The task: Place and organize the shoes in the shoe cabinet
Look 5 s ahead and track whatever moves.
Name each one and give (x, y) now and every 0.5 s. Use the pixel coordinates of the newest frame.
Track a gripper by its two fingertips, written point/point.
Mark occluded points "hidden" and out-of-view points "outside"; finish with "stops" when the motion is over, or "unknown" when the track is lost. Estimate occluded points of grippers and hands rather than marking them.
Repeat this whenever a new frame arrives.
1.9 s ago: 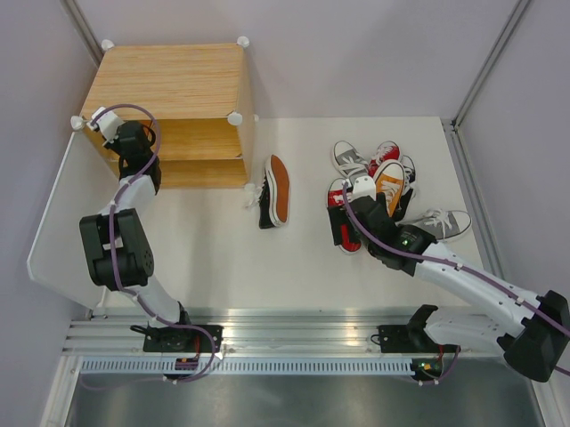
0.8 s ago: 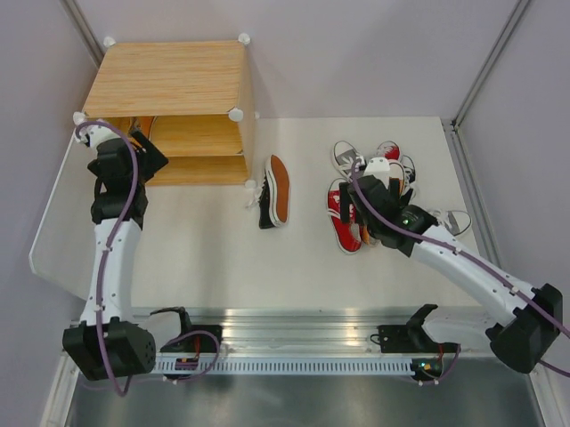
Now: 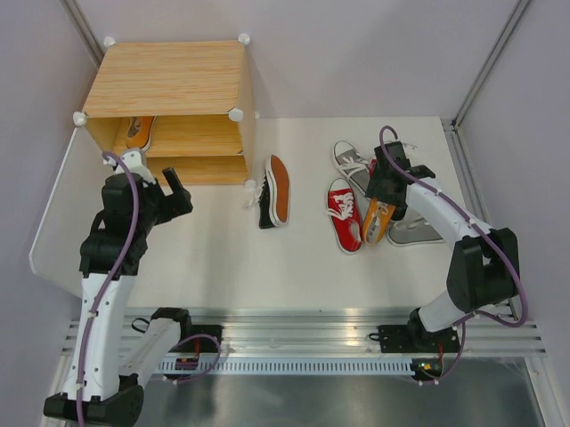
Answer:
orange sneaker: (380, 208) (381, 207) (345, 210) (316, 230) (308, 238) (307, 238) (307, 238) (304, 238) (287, 224) (241, 199) (206, 165)
robot's left gripper: (155, 204)/(187, 194) (153, 191)/(187, 181) (159, 188)/(192, 179) (168, 198)/(201, 191) (228, 229)/(259, 232) (288, 250)/(313, 261) (300, 259)/(318, 268) (308, 266)/(311, 268) (296, 257)/(296, 257) (260, 224)/(260, 224) (221, 184)/(221, 184)
robot's right gripper: (376, 196)/(397, 202) (385, 199)/(385, 199) (356, 194)/(356, 194) (309, 228)/(309, 228) (294, 209)/(322, 213) (376, 188)/(405, 201) (387, 199)/(417, 213) (384, 206)/(413, 220) (384, 204)/(412, 218) (383, 196)/(412, 210) (380, 192)/(409, 204)

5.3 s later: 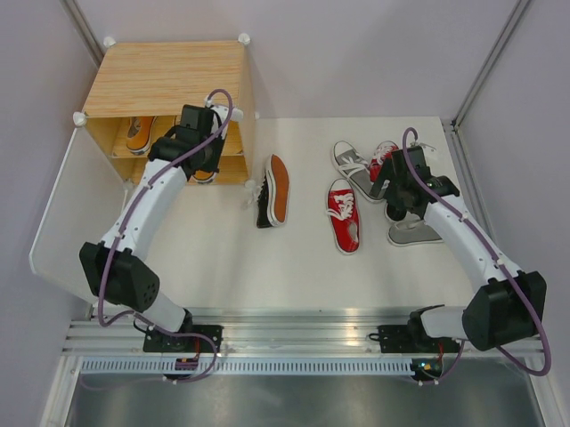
orange sneaker: (196, 143) (186, 133) (180, 128) (180, 130) (179, 131) (180, 131) (180, 130) (175, 126) (169, 121) (167, 121) (164, 123)
translucent white cabinet door: (79, 214) (79, 214) (80, 214) (80, 214) (80, 214) (80, 214) (80, 214) (80, 214) (80, 214) (74, 214) (64, 213)
robot's left gripper: (211, 163)/(211, 163) (191, 153)/(191, 153) (186, 144)/(191, 147) (170, 136)/(193, 144) (159, 144)/(182, 141) (167, 152)/(183, 147) (174, 154)/(182, 151) (167, 147)/(167, 147) (151, 144)/(151, 144) (139, 145)/(139, 145) (133, 147)/(133, 147)
robot's right gripper: (378, 192)/(408, 204) (380, 201)/(410, 212) (380, 204)/(410, 215) (379, 208)/(409, 218) (376, 214)/(405, 225) (376, 219)/(404, 229) (374, 217)/(402, 228) (375, 217)/(403, 228) (379, 216)/(406, 227) stops

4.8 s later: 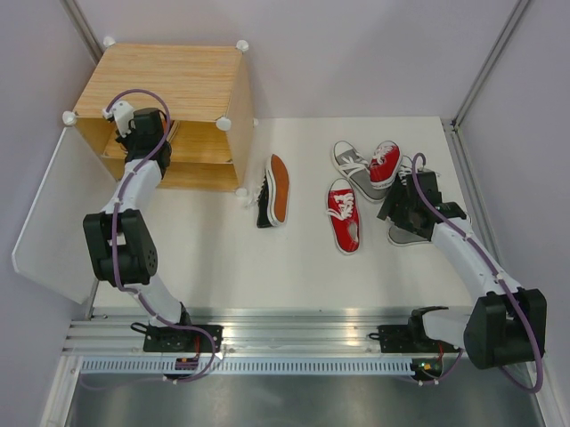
orange sneaker: (164, 123) (167, 120) (170, 117) (170, 119) (167, 131) (165, 135) (171, 132) stops
translucent white cabinet door: (67, 213) (69, 214) (77, 214) (82, 215) (80, 227) (72, 228) (83, 227) (86, 225) stops
robot's left gripper: (132, 148)/(132, 148) (136, 145)/(136, 145) (143, 137)/(143, 137) (140, 140)/(154, 130) (136, 156)/(151, 147) (133, 157)/(154, 146) (143, 147)/(165, 140) (138, 147)/(165, 143) (136, 143)/(167, 140) (138, 146)/(168, 143) (126, 156)/(143, 146)
robot's right gripper: (383, 215)/(411, 227) (378, 213)/(405, 223) (377, 213)/(403, 222) (377, 213)/(404, 222) (375, 212)/(402, 220) (371, 216)/(397, 222) (369, 216)/(396, 221) stops

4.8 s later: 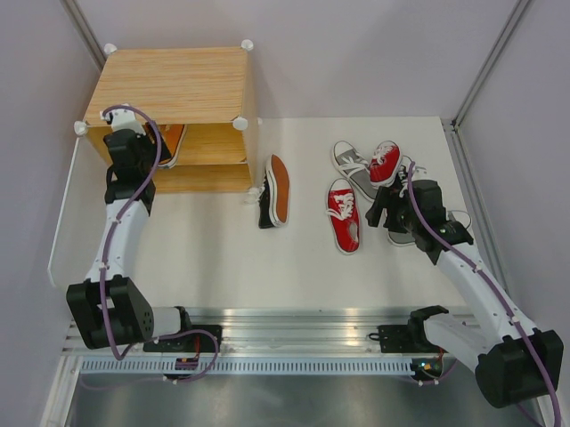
robot's left gripper: (135, 149)/(160, 141) (115, 159)/(129, 145) (118, 157)/(129, 142) (122, 157)/(130, 144) (119, 155)/(128, 139) (122, 146)/(122, 146) (115, 149)/(115, 148) (109, 145)/(109, 142) (115, 149)/(123, 130) (118, 151)/(130, 128) (133, 156)/(150, 139)

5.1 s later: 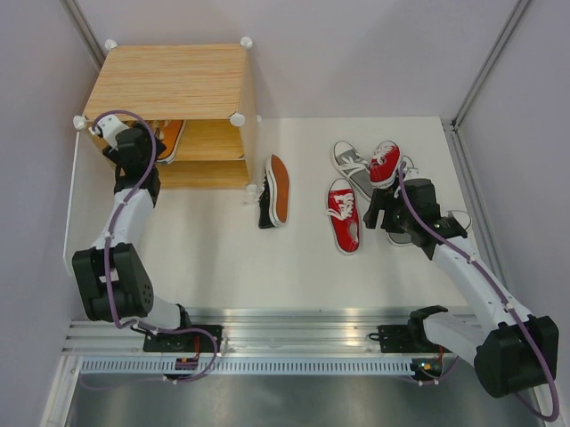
orange sneaker: (171, 125) (171, 125) (171, 125) (166, 120) (165, 117) stops
robot's left gripper: (134, 154)/(151, 139) (142, 151)/(157, 139) (150, 141)/(150, 141) (140, 138)/(140, 138) (139, 132)/(139, 132) (139, 131)/(140, 130) (136, 136)/(136, 136) (138, 125)/(138, 125) (138, 126)/(140, 123) (142, 129)/(145, 124) (139, 146)/(152, 129)

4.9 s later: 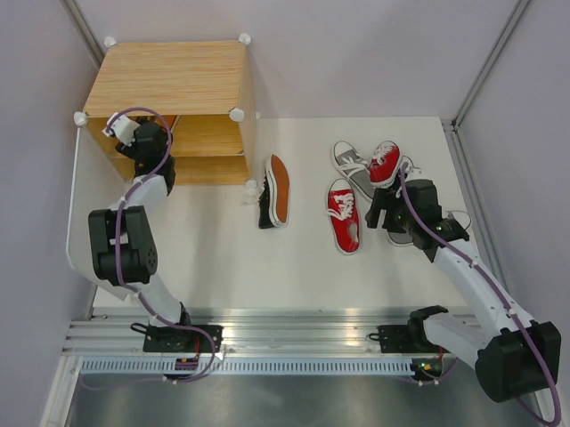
robot's left gripper: (139, 145)/(151, 128) (133, 158)/(153, 135) (165, 181)/(191, 166) (187, 197)/(213, 186) (216, 210)/(244, 202) (247, 209)/(277, 206) (261, 208)/(288, 205) (271, 212)/(292, 213) (286, 211)/(307, 215) (281, 186)/(311, 189) (275, 204)/(302, 204)
robot's right gripper: (367, 216)/(395, 219) (367, 208)/(395, 211) (377, 208)/(407, 214) (385, 222)/(415, 226) (376, 234)/(406, 235) (376, 234)/(407, 235) (371, 231)/(401, 233) (368, 231)/(396, 235) (373, 229)/(402, 233) (380, 224)/(411, 229) (376, 224)/(405, 229)

